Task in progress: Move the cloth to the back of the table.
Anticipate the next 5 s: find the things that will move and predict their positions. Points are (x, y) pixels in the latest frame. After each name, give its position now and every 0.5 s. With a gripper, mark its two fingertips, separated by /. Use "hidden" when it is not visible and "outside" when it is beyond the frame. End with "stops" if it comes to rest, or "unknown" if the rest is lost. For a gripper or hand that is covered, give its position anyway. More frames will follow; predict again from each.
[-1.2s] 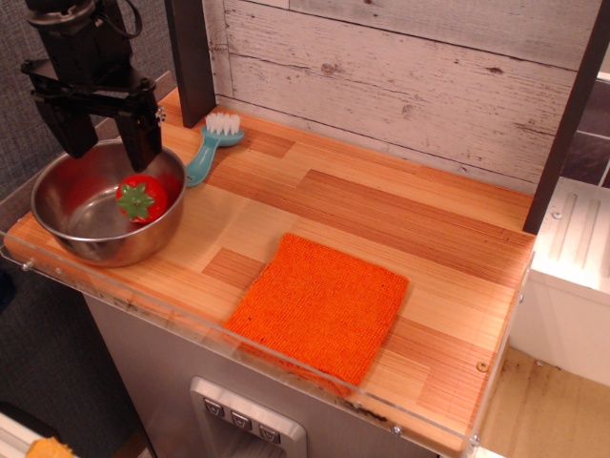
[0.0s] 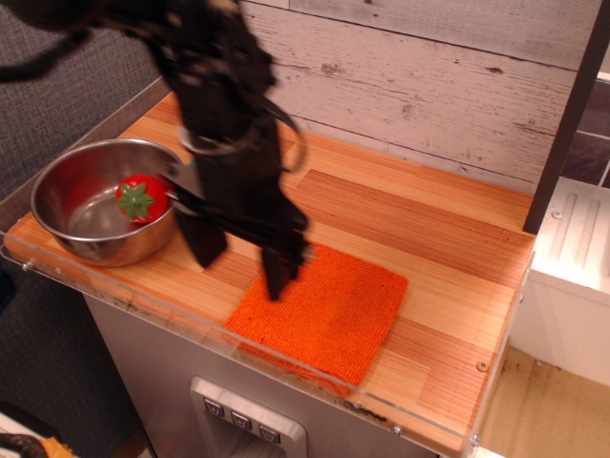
orange cloth: (317, 307) (317, 307) (318, 306) (319, 303) (321, 301) (352, 263) (389, 220) (404, 205) (412, 200) (409, 209) (408, 211)
black robot gripper: (206, 265)/(275, 300) (235, 292)/(306, 328) (254, 309)/(325, 344) (258, 312)/(326, 344) (262, 314)/(327, 344) (297, 277)/(360, 302) (337, 232)/(398, 254) (353, 217)/(413, 236) (361, 202)/(422, 221) (355, 190)/(421, 209) (295, 184)/(363, 203)

